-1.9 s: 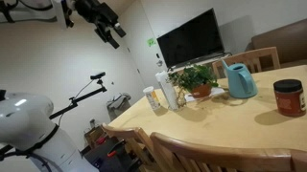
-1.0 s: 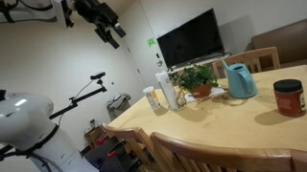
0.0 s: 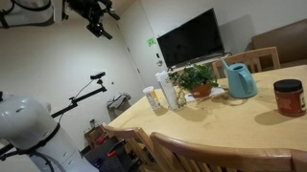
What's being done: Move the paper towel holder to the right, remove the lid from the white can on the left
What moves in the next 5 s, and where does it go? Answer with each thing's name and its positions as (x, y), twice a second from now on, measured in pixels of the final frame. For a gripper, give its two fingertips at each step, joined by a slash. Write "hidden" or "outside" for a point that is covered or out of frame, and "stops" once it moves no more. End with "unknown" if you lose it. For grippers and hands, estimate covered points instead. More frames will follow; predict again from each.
gripper: (119, 20)/(112, 38) (119, 19)/(111, 36) (124, 28)/(115, 42) (125, 32)/(116, 45) (133, 40)/(124, 52) (139, 44)/(130, 55) (142, 49)/(132, 59) (151, 56)/(139, 64) (155, 55)/(144, 62) (158, 57)/(149, 63) (161, 61)/(152, 66)

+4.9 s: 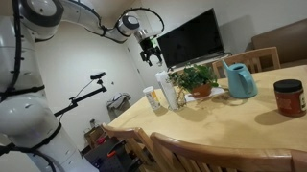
gripper: (161, 61)/(152, 66) (161, 63)/(152, 67) (161, 69)/(153, 73) (164, 70)/(157, 74) (163, 68)/(156, 71) (164, 70)/(157, 73) (167, 72)/(160, 75) (167, 72)/(160, 76) (166, 74)/(163, 76) stops

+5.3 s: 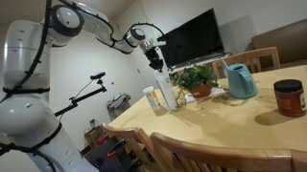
paper towel holder with white roll: (166, 91) (167, 96) (169, 101) (174, 101) (178, 93) (183, 83) (191, 81) (199, 82) (200, 87) (202, 89) (203, 88)
gripper: (163, 73)/(163, 74) (163, 77)/(162, 78) (167, 80)/(166, 81) (174, 80)/(172, 80) (175, 70)/(173, 71) (177, 58)/(175, 59) (188, 54)/(186, 55) (194, 58)/(192, 59) (196, 66)/(194, 67) (199, 67)/(196, 69) (200, 60)/(189, 65)

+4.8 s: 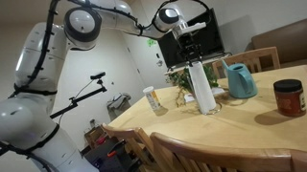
gripper: (201, 64)/(192, 67) (196, 51)/(184, 57) (176, 46)/(165, 51) (161, 57)/(155, 61) (160, 65)/(158, 70) (158, 69)/(160, 74) (158, 70)/(160, 74) (158, 74)/(160, 78) (158, 76)/(160, 81) (157, 78)/(159, 82) (155, 80)/(158, 84)

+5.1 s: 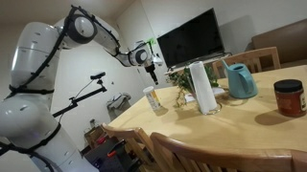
gripper: (155, 80)/(158, 84) (155, 81)/(157, 86) (155, 83)/(157, 88) (155, 83)/(157, 88) (154, 83)/(157, 88) (154, 84)/(156, 89) (154, 85)/(156, 91) (150, 84)/(154, 90) stops

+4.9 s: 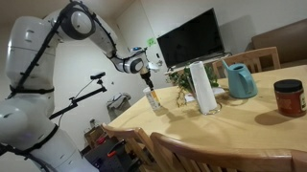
gripper: (148, 84)/(152, 90) (148, 85)/(152, 90) (147, 85)/(152, 90) (148, 85)/(152, 90) (148, 85)/(152, 91) (147, 85)/(151, 90) (142, 81)/(147, 86) (142, 79)/(147, 83) (148, 81)/(152, 86) (148, 84)/(152, 90) (149, 85)/(152, 91)

